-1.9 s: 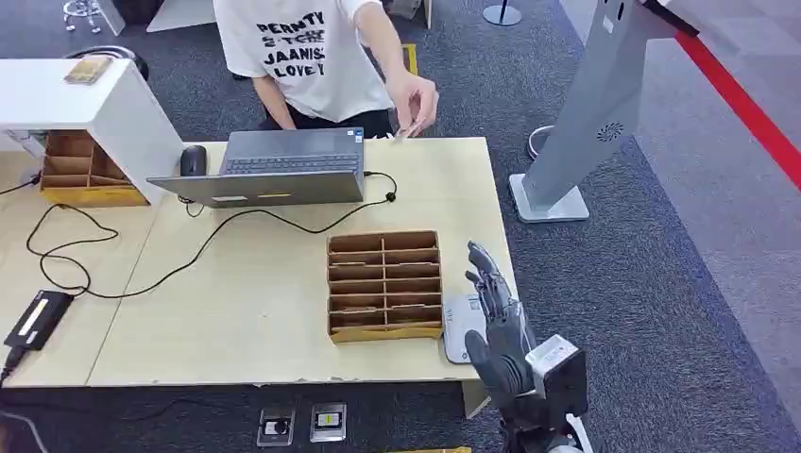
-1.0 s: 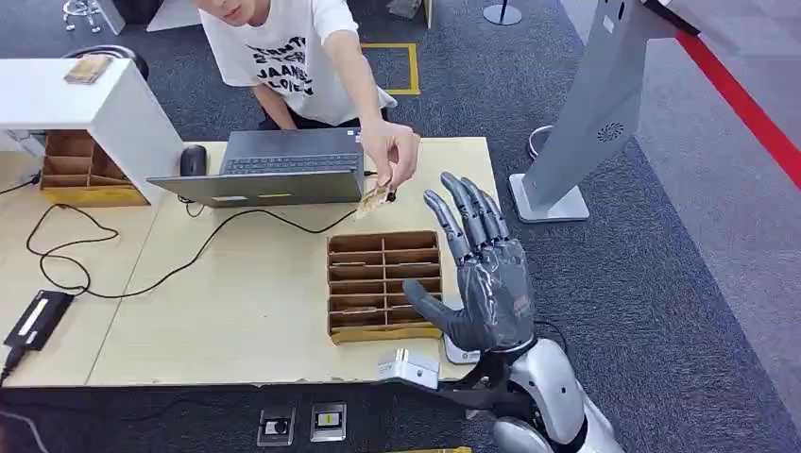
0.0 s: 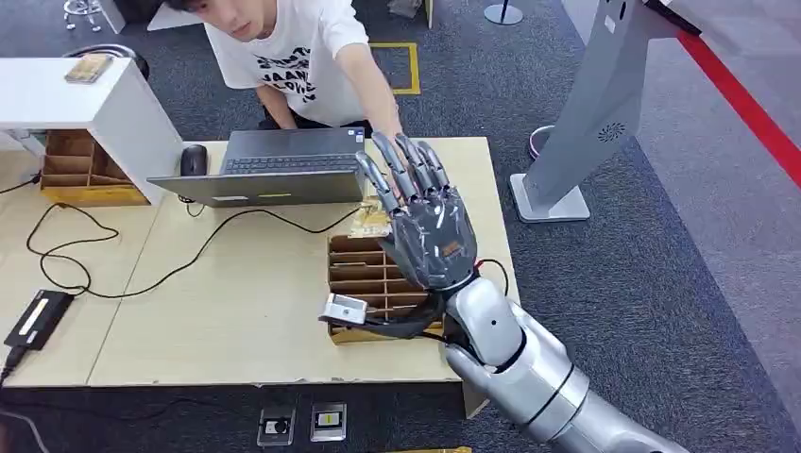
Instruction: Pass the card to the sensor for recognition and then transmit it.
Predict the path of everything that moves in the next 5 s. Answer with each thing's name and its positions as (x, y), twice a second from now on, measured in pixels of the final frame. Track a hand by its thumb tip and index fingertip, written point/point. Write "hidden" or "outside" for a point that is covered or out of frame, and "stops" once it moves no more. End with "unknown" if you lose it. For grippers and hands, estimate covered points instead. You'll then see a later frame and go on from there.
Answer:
gold printed card: (373, 219) (368, 216) (366, 211) (405, 202) (454, 222) (485, 269) (493, 291) (490, 293) (485, 293) (477, 290) (470, 299)
robot hand: (380, 238)/(360, 155) (375, 227)/(362, 182) (370, 218)/(364, 202) (410, 205)/(406, 190) (460, 223)/(457, 208) (487, 271)/(485, 254) (493, 293)/(491, 275) (489, 295)/(488, 276) (486, 294)/(483, 276) (483, 293)/(476, 275) (476, 301)/(469, 283)
human hand on the right: (387, 200)/(400, 203) (402, 195)/(417, 198) (419, 181)/(432, 187) (381, 136)/(385, 145) (302, 108)/(302, 123) (268, 88)/(262, 104) (265, 78)/(257, 91) (264, 77)/(256, 90) stops
human hand on the left: (298, 140)/(292, 150) (297, 140)/(291, 150) (295, 139)/(289, 149) (286, 127)/(281, 137) (265, 118)/(256, 129) (269, 89)/(262, 100) (279, 72)/(273, 83) (278, 74)/(271, 85) stops

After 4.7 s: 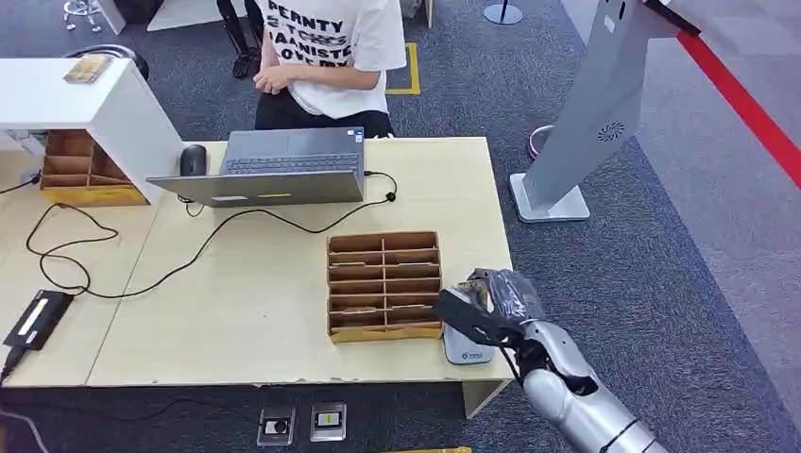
gold printed card: (473, 293) (468, 303) (467, 309) (467, 310) (462, 310) (474, 285) (481, 268) (457, 248) (402, 219) (358, 169) (366, 130)
robot hand: (479, 295)/(473, 277) (473, 304)/(466, 287) (472, 310)/(467, 293) (472, 312)/(467, 294) (468, 310)/(464, 294) (476, 287)/(472, 269) (483, 267)/(478, 250) (463, 248)/(454, 231) (413, 220)/(402, 204) (365, 169)/(358, 150) (371, 130)/(368, 108)
human hand on the right: (262, 71)/(254, 81) (259, 79)/(252, 90) (259, 74)/(252, 83) (262, 73)/(254, 83) (263, 81)/(255, 90) (259, 81)/(252, 90) (262, 84)/(255, 93) (268, 83)/(267, 93) (283, 85)/(285, 96) (349, 123)/(354, 133) (355, 100)/(361, 109)
human hand on the left: (274, 70)/(265, 81) (274, 73)/(265, 85) (274, 70)/(265, 81) (277, 70)/(268, 81) (278, 76)/(269, 88) (274, 78)/(265, 88) (270, 74)/(262, 84) (263, 75)/(257, 86) (210, 144)/(193, 154) (212, 156)/(192, 165) (213, 160)/(192, 170)

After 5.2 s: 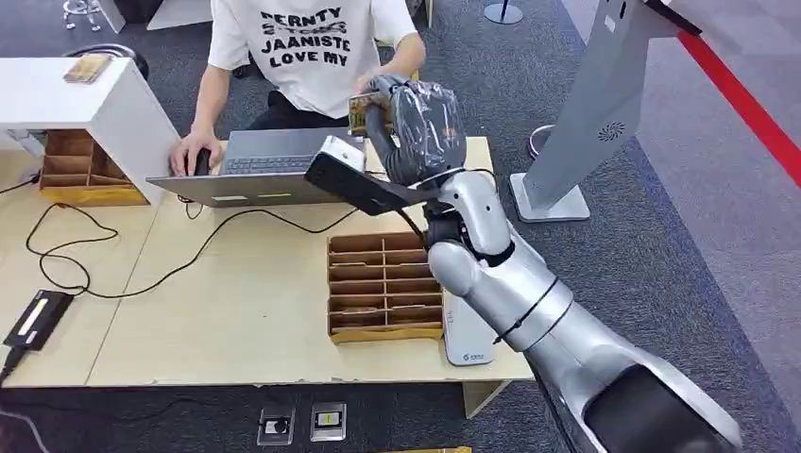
gold printed card: (369, 114) (397, 120) (424, 126) (436, 143) (427, 166) (425, 172) (422, 176) stops
robot hand: (373, 114)/(372, 91) (398, 118)/(401, 71) (424, 122)/(430, 51) (437, 131)/(449, 43) (428, 155)/(457, 60) (419, 198)/(473, 103) (417, 256)/(473, 165) (403, 288)/(431, 220) (393, 304)/(391, 259) (390, 329)/(387, 260) (403, 337)/(396, 272)
human hand on the right: (358, 91)/(364, 100) (386, 105)/(396, 111) (414, 118)/(427, 122) (428, 138)/(441, 144) (421, 158)/(433, 169) (418, 162)/(430, 175) stops

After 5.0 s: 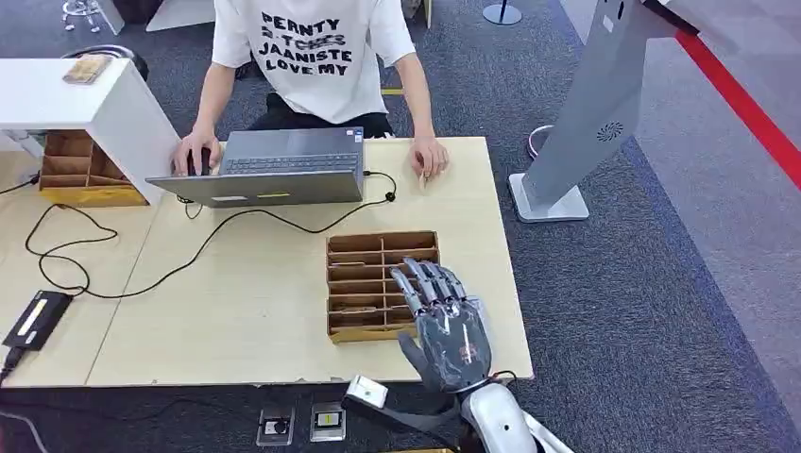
robot hand: (403, 337)/(396, 272) (412, 338)/(405, 304) (417, 343)/(408, 295) (420, 336)/(411, 296) (419, 325)/(410, 287) (415, 318)/(406, 277) (411, 314)/(404, 276) (409, 312)/(404, 277) (410, 312)/(404, 281) (409, 317)/(403, 287) (409, 328)/(403, 297)
human hand on the left: (214, 161)/(198, 173) (213, 161)/(196, 173) (213, 161)/(190, 171) (213, 162)/(190, 172) (213, 161)/(190, 172) (214, 160)/(188, 171) (215, 160)/(189, 171) (231, 98)/(212, 103) (255, 4)/(247, 1) outside (249, 9)/(238, 4)

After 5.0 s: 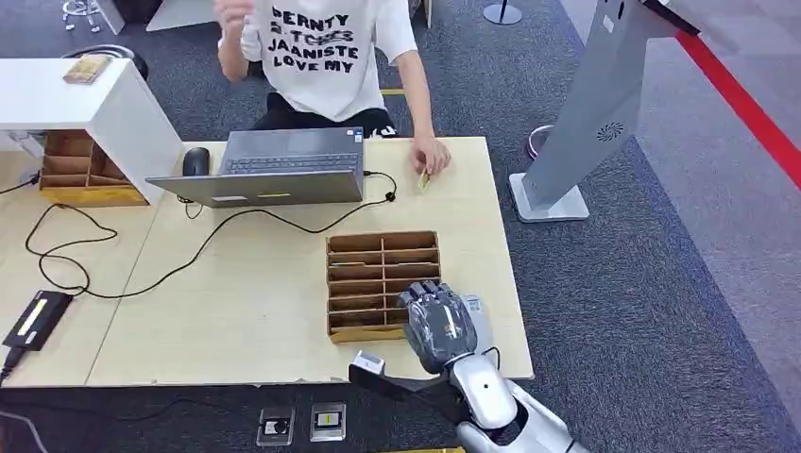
gold printed card: (408, 309) (408, 309) (408, 309) (408, 309) (408, 309) (412, 308) (418, 301) (436, 269) (465, 222) (475, 198) (445, 175)
robot hand: (409, 328)/(403, 297) (409, 328)/(402, 297) (409, 328)/(402, 297) (409, 328)/(403, 297) (407, 319)/(399, 302) (409, 314)/(405, 297) (412, 306)/(409, 289) (430, 276)/(428, 259) (463, 232)/(462, 217) (478, 210)/(477, 196) (446, 184)/(445, 169)
human hand on the left: (249, 9)/(238, 4) (229, 98)/(212, 101) (215, 164)/(193, 173) stops

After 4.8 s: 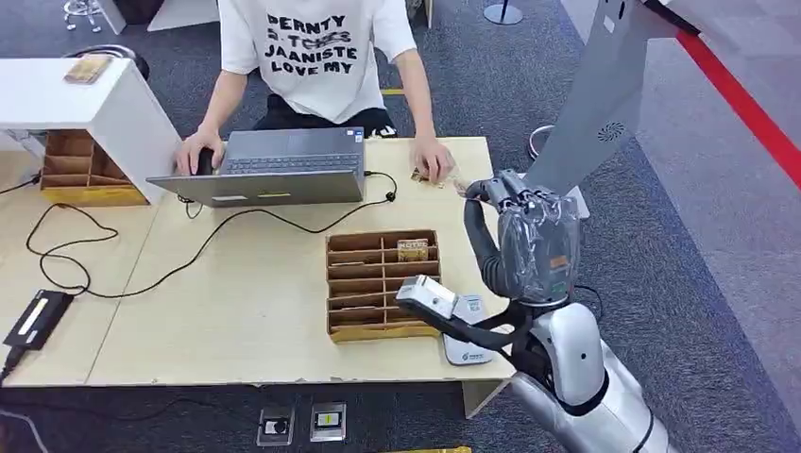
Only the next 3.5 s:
gold printed card: (469, 191) (408, 150) (380, 125) (395, 122) (407, 135) (416, 173) (412, 223) (419, 240)
robot hand: (472, 203)/(472, 189) (407, 156)/(404, 140) (379, 131)/(374, 114) (396, 130)/(388, 109) (411, 130)/(399, 99) (421, 134)/(409, 79) (399, 182)/(417, 96) (481, 232)/(551, 189)
human hand on the right: (421, 170)/(434, 180) (419, 169)/(431, 180) (384, 106)/(396, 115) (390, 110)/(403, 117) (399, 127)/(412, 134) (413, 162)/(424, 175) (413, 207)/(426, 213) (423, 215)/(433, 224)

